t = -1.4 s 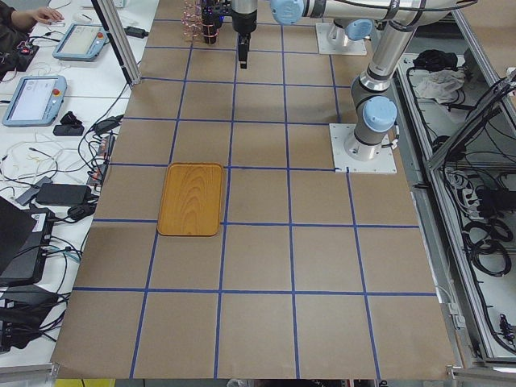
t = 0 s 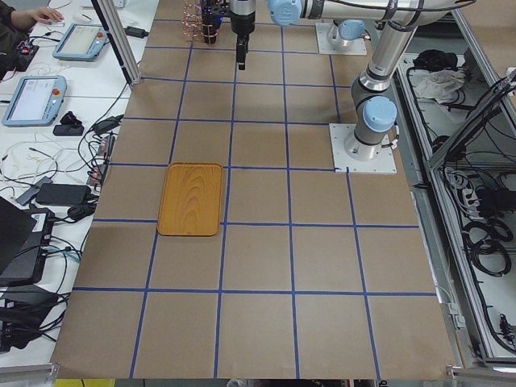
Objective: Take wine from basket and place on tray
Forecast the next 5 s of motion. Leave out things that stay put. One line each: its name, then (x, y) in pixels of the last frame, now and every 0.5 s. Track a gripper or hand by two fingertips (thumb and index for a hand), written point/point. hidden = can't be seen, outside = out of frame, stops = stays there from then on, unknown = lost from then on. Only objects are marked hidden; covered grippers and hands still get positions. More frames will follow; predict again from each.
dark wine bottle: (210, 19) (210, 19) (210, 19) (210, 19) (210, 18) (210, 17) (210, 16) hidden (248, 22) (247, 37) (247, 57)
left gripper: (242, 70)/(242, 64) (242, 70)/(242, 64) (241, 71)/(241, 64) (241, 71)/(241, 64) (241, 71)/(241, 65) (240, 71)/(240, 65) (240, 71)/(240, 65) (240, 72)/(240, 65) (238, 74)/(238, 67) (237, 75)/(237, 68) (236, 81)/(236, 74)

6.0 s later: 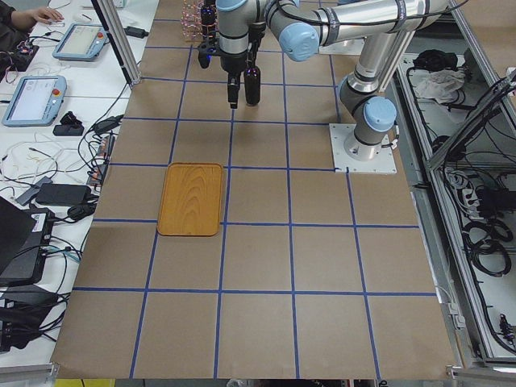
dark wine bottle: (252, 81) (253, 82) (253, 83) (253, 83) (253, 83) (253, 83) (253, 83) (253, 83) (252, 83) (252, 83) (240, 82)
left gripper: (233, 109)/(233, 101) (232, 101)/(232, 94) (232, 94)/(231, 87) (234, 84)/(233, 77) (238, 71)/(237, 64) (243, 61)/(242, 55) (245, 64)/(249, 58) (248, 67)/(253, 61) (249, 66)/(253, 61) (250, 65)/(252, 62) (238, 63)/(241, 60)

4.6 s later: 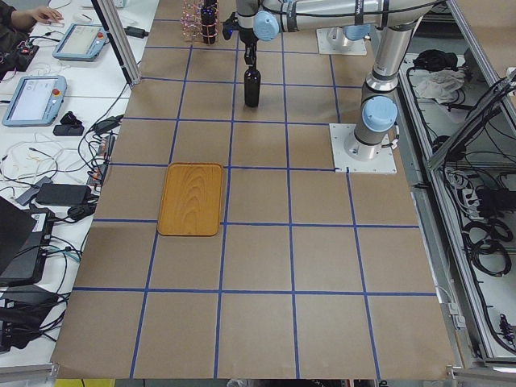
dark wine bottle: (252, 83) (236, 82) (218, 101) (197, 134) (192, 152) (189, 169) (187, 179) stops
left gripper: (250, 65)/(252, 62) (234, 62)/(236, 59) (215, 81)/(217, 78) (193, 116)/(196, 112) (186, 135)/(190, 131) (181, 153)/(186, 149) (182, 154)/(186, 149) (191, 128)/(193, 122) (200, 102)/(199, 95) (214, 71)/(214, 64) (224, 52)/(225, 46)
human hand: (50, 23)/(63, 19) (50, 25)/(65, 22) (50, 26)/(66, 23) (49, 26)/(65, 23) (49, 26)/(66, 23) (49, 25)/(66, 22) (50, 24)/(66, 20) (52, 20)/(65, 17) (54, 17)/(63, 14) (58, 12)/(64, 9) (60, 10)/(65, 6)

